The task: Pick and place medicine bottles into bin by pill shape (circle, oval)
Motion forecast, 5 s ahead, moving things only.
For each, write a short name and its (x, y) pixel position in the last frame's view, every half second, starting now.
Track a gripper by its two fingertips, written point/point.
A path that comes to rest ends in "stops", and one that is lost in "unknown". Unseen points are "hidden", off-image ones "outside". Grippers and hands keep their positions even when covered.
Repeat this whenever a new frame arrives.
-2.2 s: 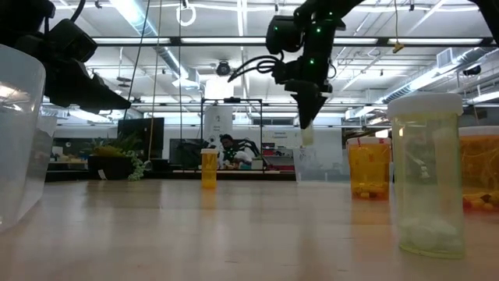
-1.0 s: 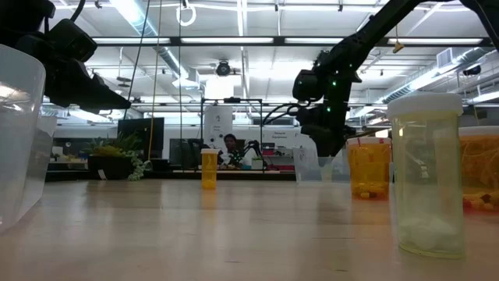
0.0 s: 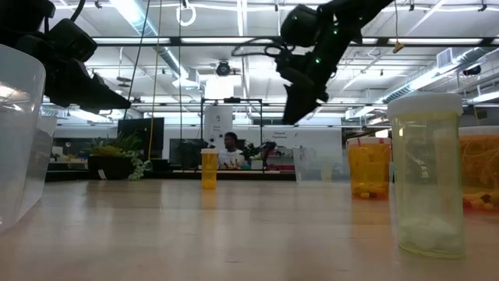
orange pill bottle with white cap: (209, 169) (209, 169) (209, 169) (223, 172) (227, 176) (229, 180) (229, 181) (229, 181) (229, 181) (249, 182) (262, 181)
robot's right gripper: (284, 122)/(290, 123) (247, 126)/(253, 128) (201, 124)/(206, 125) (201, 149)/(207, 148) (223, 162)/(222, 157) (240, 167)/(233, 159) (231, 154)/(224, 146) (222, 158)/(214, 154) (231, 167)/(224, 165) (248, 185)/(241, 182) (246, 184)/(246, 182)

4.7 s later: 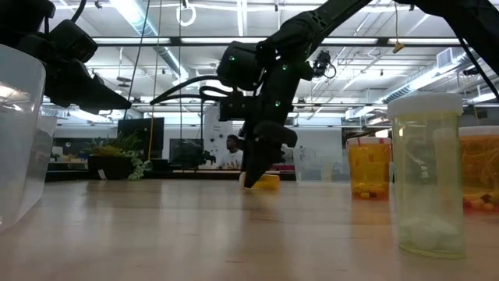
orange pill bottle with white cap: (260, 182) (263, 181) (258, 157) (204, 80) (185, 52) (172, 9) (173, 8) (178, 5) (180, 8) (180, 14) (179, 39)
robot's left gripper: (130, 106)/(125, 102) (130, 106)/(125, 102) (130, 104)/(126, 100) (139, 84)/(134, 78) (158, 82)/(153, 74) (184, 64)/(180, 54) (205, 47)/(200, 35) (203, 16)/(196, 4) (202, 11)/(197, 2) (202, 15)/(197, 7) (202, 43)/(200, 38)
robot's right gripper: (247, 185)/(243, 182) (246, 183)/(247, 182) (239, 155)/(240, 155) (187, 68)/(191, 71) (171, 32)/(176, 36) outside outside outside outside outside (179, 3)/(189, 5)

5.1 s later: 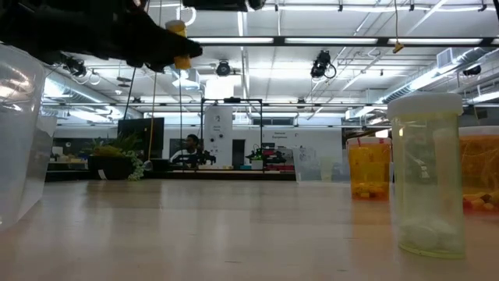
orange pill bottle with white cap: (179, 44) (194, 83) (204, 95) (210, 94) (215, 81) (218, 74) (219, 73) (219, 73) (220, 74) (224, 80) (228, 87)
robot's left gripper: (202, 52)/(200, 48) (210, 92)/(210, 90) (227, 111)/(226, 110) (229, 105)/(227, 104) (237, 88)/(235, 87) (239, 80)/(238, 79) (239, 79)/(238, 78) (239, 79)/(238, 78) (239, 79)/(238, 78) (239, 80)/(238, 78) (235, 95)/(231, 93)
robot's right gripper: (186, 6)/(195, 9) (208, 57)/(216, 62) (233, 74)/(235, 76) (228, 74)/(229, 76) (222, 67)/(222, 68) (218, 62)/(218, 63) (217, 62)/(218, 63) (217, 62)/(218, 63) (218, 63)/(219, 63) (219, 64)/(219, 64) (224, 72)/(225, 72)

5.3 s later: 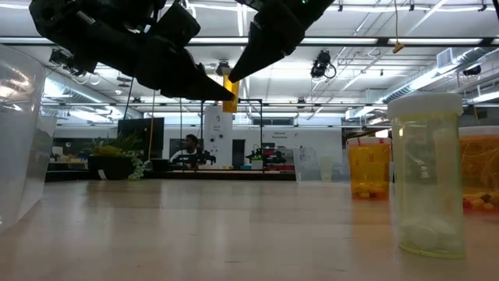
orange pill bottle with white cap: (231, 91) (250, 107) (276, 126) (297, 142) (308, 140) (322, 127) (333, 135) (339, 154) (346, 166) stops
robot's left gripper: (234, 97)/(231, 96) (233, 99)/(232, 100) (231, 102)/(230, 104) (229, 101)/(229, 108) (224, 109)/(224, 114) (225, 107)/(225, 111) (228, 101)/(228, 105) stops
robot's right gripper: (232, 80)/(232, 80) (245, 91)/(245, 91) (280, 120)/(278, 119) (299, 135)/(296, 134) (307, 133)/(305, 132) (322, 108)/(322, 109) (331, 126)/(334, 126) (338, 149)/(342, 148) (344, 158)/(348, 157) (343, 157)/(348, 157) (346, 159)/(352, 158)

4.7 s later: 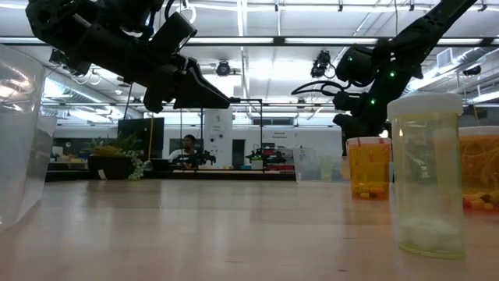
robot's right gripper: (345, 159)/(351, 158) (347, 160)/(352, 159) (346, 160)/(353, 159) (336, 150)/(344, 149) (307, 117)/(313, 120) (336, 102)/(338, 111) (424, 69)/(421, 84) outside/(494, 117) outside outside outside

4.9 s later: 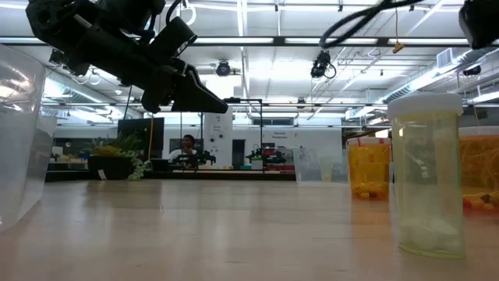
pale yellow pill bottle: hidden hidden hidden hidden (455, 115) (428, 119) (383, 126) (338, 133) (326, 155) (326, 166) (325, 169)
robot's right gripper: outside outside outside outside (490, 116)/(489, 118) (425, 120)/(426, 122) (356, 97)/(359, 99) (339, 129)/(342, 129) (326, 147)/(329, 147) (325, 164)/(328, 163) (323, 164)/(327, 164)

